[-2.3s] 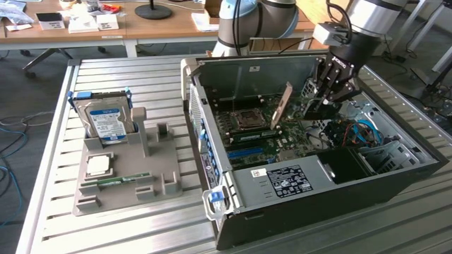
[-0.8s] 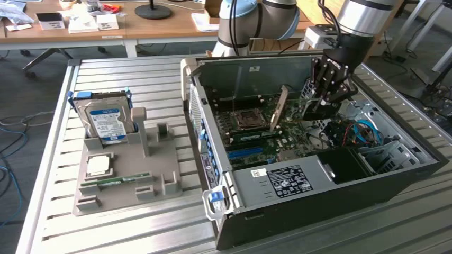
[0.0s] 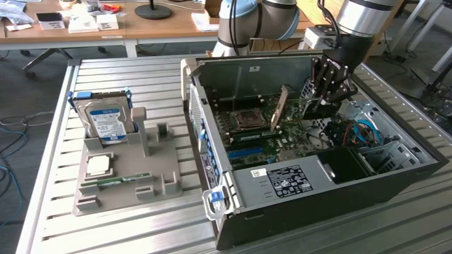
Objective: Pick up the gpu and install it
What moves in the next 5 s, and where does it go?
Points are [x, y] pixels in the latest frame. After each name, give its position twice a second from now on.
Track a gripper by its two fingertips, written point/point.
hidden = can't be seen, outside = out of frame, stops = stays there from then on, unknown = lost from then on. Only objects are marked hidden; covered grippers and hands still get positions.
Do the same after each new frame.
graphics card: [304, 111] [303, 110] [302, 109] [301, 108] [299, 108] [297, 107] [294, 107] [291, 107] [288, 108] stops
gripper: [315, 105]/[318, 110] [314, 104]/[317, 109] [313, 104]/[316, 109] [312, 104]/[316, 109] [310, 103]/[314, 108] [308, 102]/[311, 107] [306, 103]/[309, 108] [301, 103]/[304, 108] [300, 103]/[303, 109] [299, 103]/[302, 109] [296, 104]/[299, 109]

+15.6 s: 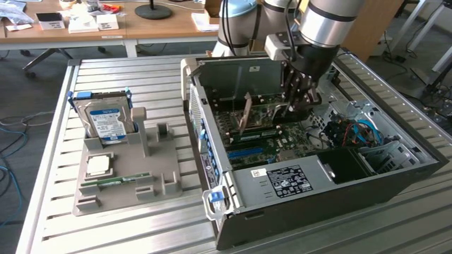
graphics card: [273, 114] [272, 115] [272, 115] [271, 115] [269, 115] [268, 116] [267, 118] [266, 120] [265, 121] [264, 123] [262, 124]
gripper: [284, 110]/[287, 115] [284, 110]/[287, 116] [284, 110]/[287, 116] [283, 111]/[286, 116] [281, 111]/[283, 117] [280, 112]/[282, 118] [280, 114]/[283, 120] [279, 115]/[281, 121] [277, 116]/[280, 122] [276, 118]/[278, 124] [274, 119]/[277, 125]

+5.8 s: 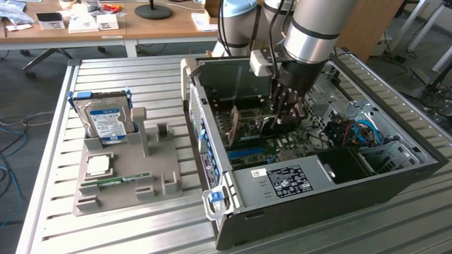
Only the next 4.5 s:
graphics card: [261, 126] [261, 128] [261, 129] [260, 131] [258, 131] [257, 132] stops
gripper: [273, 122]/[276, 128] [272, 124]/[275, 130] [272, 125]/[274, 131] [270, 126]/[273, 132] [270, 127]/[273, 132] [268, 127]/[270, 133] stops

